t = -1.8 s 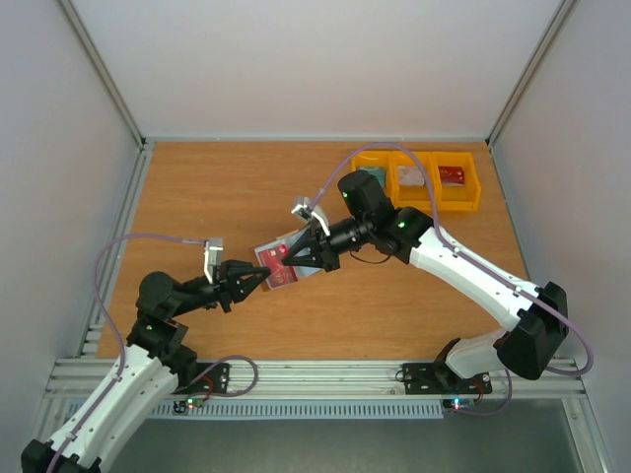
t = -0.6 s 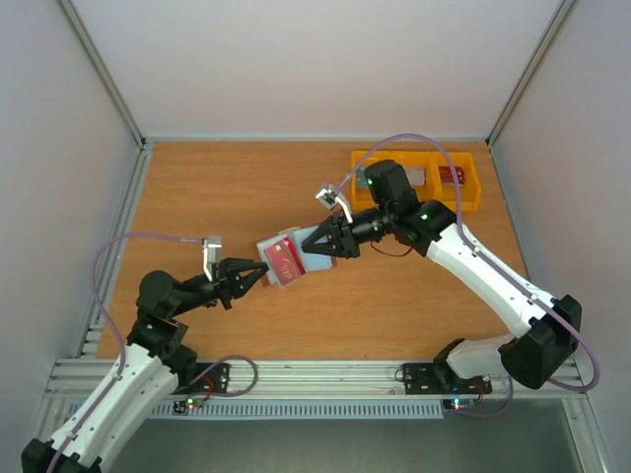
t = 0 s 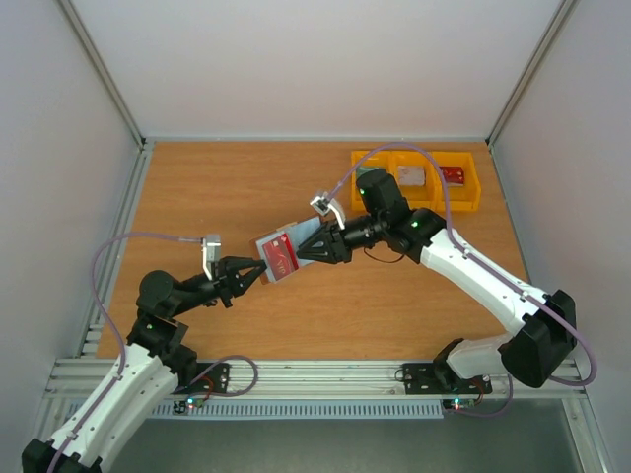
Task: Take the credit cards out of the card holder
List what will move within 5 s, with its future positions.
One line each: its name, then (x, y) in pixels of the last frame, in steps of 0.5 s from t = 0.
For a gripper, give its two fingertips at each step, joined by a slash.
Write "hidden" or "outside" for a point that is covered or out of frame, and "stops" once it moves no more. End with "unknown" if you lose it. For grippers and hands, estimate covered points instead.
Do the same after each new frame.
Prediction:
robot's right gripper: (298, 257)/(298, 248) (289, 259)/(289, 251) (289, 256)/(290, 241) (280, 262)/(279, 245) (283, 274)/(280, 261) (291, 275)/(288, 261) (290, 272)/(288, 260) (289, 267)/(289, 261) (291, 267)/(291, 263) (294, 267)/(294, 266) (301, 258)/(301, 258)

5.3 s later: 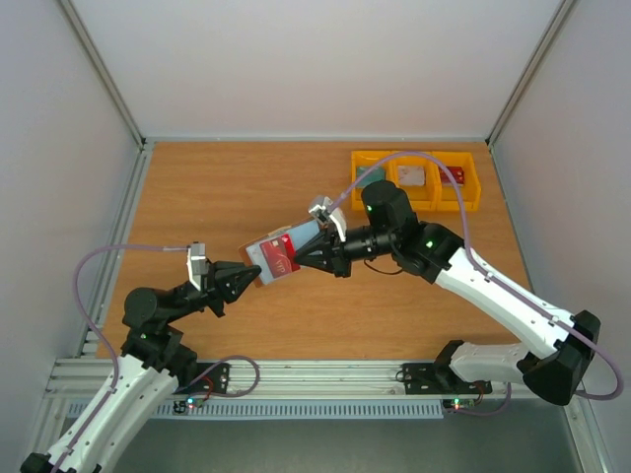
red credit card: (280, 255) (300, 246) (319, 237) (390, 184) (446, 152) (452, 175) stops
robot's left gripper: (259, 266)/(259, 267) (259, 264)/(259, 265) (259, 265)/(259, 265) (257, 263)/(257, 263) (256, 259)/(256, 260) (255, 256)/(255, 257) stops
robot's right gripper: (294, 260)/(295, 257) (292, 260)/(292, 259) (326, 249)/(326, 248) (350, 212)/(350, 211) (455, 158)/(455, 158) (460, 166)/(460, 166) (451, 167)/(451, 167) (448, 168)/(450, 175) (447, 158)/(457, 180) (390, 112)/(414, 110) (270, 260)/(276, 224)

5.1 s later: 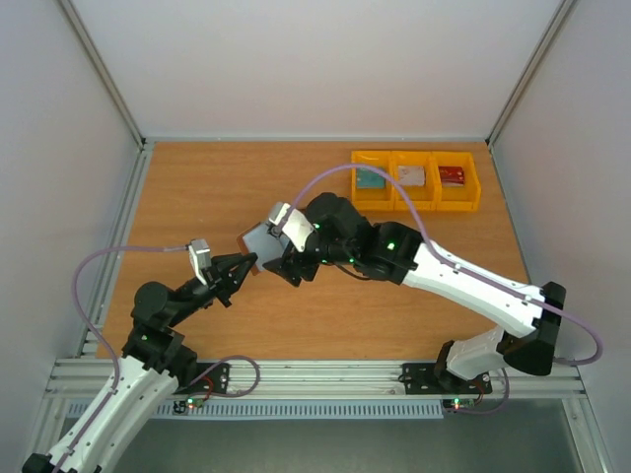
brown card holder: (277, 242) (275, 238) (275, 237) (272, 241) (267, 242) (269, 239) (274, 238) (277, 232) (263, 233) (269, 240) (289, 247)
white patterned credit card: hidden hidden (260, 244) hidden hidden (259, 244) (261, 246) hidden hidden hidden (284, 252)
robot's left gripper: (254, 254)/(255, 254) (253, 252)/(253, 253) (256, 256)/(256, 257) (252, 252)/(252, 252) (252, 252)/(253, 252) (252, 253)/(253, 253) (253, 254)/(254, 254) (259, 249)/(260, 250) (249, 237)/(250, 238) (252, 232)/(253, 232) (265, 253)/(266, 253)
robot's right gripper: (270, 267)/(279, 228) (267, 252)/(275, 230) (314, 216)/(325, 203) (289, 238)/(295, 218) (239, 252)/(241, 244) (271, 228)/(275, 222) (278, 241)/(279, 237) (314, 229)/(318, 222) (295, 235)/(298, 226) (270, 230)/(272, 223) (285, 252)/(288, 247)

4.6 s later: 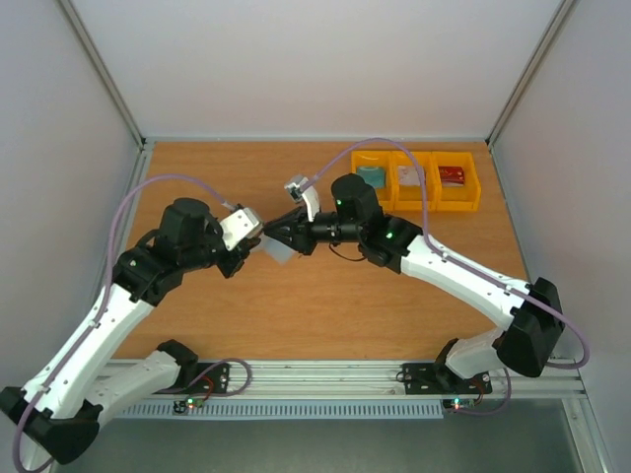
brown card holder: (273, 242) (296, 249) (304, 251) (308, 250) (303, 246) (301, 234) (301, 243) (291, 245) (286, 244) (290, 249) (309, 240)
white patterned credit card: hidden (284, 252) (293, 255) (299, 256) hidden hidden hidden hidden hidden (308, 252) (323, 241)
robot's left gripper: (257, 239)/(258, 240) (274, 259)/(275, 260) (286, 267)/(286, 268) (285, 263)/(285, 264) (284, 259)/(284, 260) (283, 251)/(283, 252) (277, 250)/(277, 250) (284, 253)/(289, 268) (286, 258)/(286, 259) (287, 264)/(288, 265) (267, 244)/(280, 262)
robot's right gripper: (266, 231)/(268, 226) (295, 258)/(297, 250) (317, 269)/(318, 256) (304, 258)/(304, 243) (300, 262)/(300, 242) (282, 261)/(289, 233) (304, 251)/(306, 244) (291, 248)/(292, 246) (285, 255)/(287, 245) (310, 248)/(311, 244) (324, 236)/(325, 235)

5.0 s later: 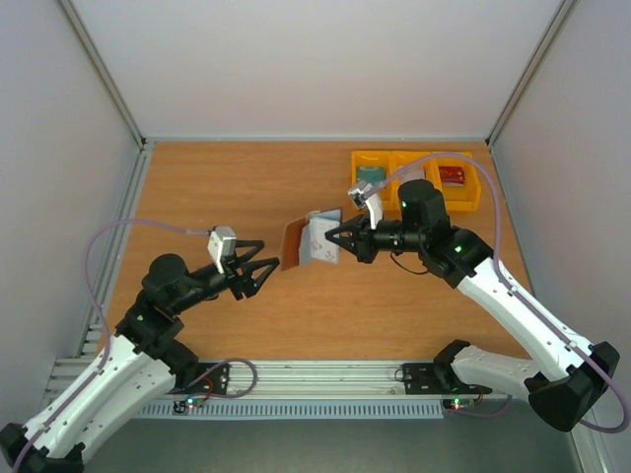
brown card holder: (312, 238) (322, 219) (300, 224) (294, 235) (287, 247) (287, 255) (288, 264) (290, 273) (291, 280) stops
white patterned credit card: (324, 239) hidden hidden hidden (298, 252) (298, 257) (299, 266) (302, 274) (304, 280) stops
robot's left gripper: (263, 243)/(277, 260) (298, 264)/(300, 283) (289, 240)/(298, 250) (274, 241)/(280, 246) (283, 248)/(286, 255) (285, 254)/(286, 261) (285, 258)/(285, 258) (289, 275)/(289, 275) stops
robot's right gripper: (326, 236)/(327, 234) (319, 218)/(320, 217) (305, 226)/(306, 225) (307, 243)/(307, 242) (301, 250)/(302, 248) (301, 257)/(301, 255) (302, 262)/(302, 254) (309, 275)/(310, 274) (313, 273)/(314, 270) stops

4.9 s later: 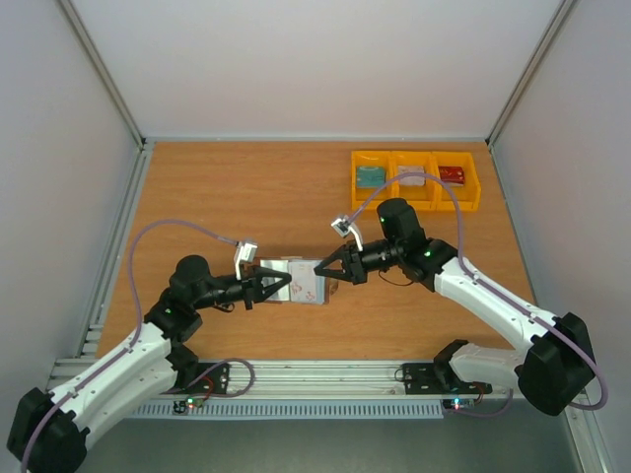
brown card holder: (292, 281) (295, 282) (304, 280) (320, 290) (317, 297) stops
white patterned credit card: (304, 282) (304, 283) (301, 281) (288, 271) (290, 270) (293, 269) (297, 271) (357, 212) (410, 177) stops
robot's left gripper: (289, 276)/(289, 276) (288, 277)/(288, 277) (287, 278)/(287, 278) (276, 270)/(276, 270) (278, 268)/(278, 268) (280, 267)/(280, 267) (282, 270)/(282, 270) (260, 252)/(276, 259) (242, 251)/(263, 253) (236, 249)/(259, 252) (234, 248)/(258, 251)
robot's right gripper: (316, 270)/(316, 270) (321, 272)/(321, 272) (328, 269)/(328, 269) (334, 280)/(335, 280) (331, 281)/(337, 278) (315, 275)/(321, 247) (300, 275)/(300, 271) (361, 213)/(362, 213) (415, 179)/(415, 179) (417, 168)/(417, 168) (408, 166)/(412, 173)

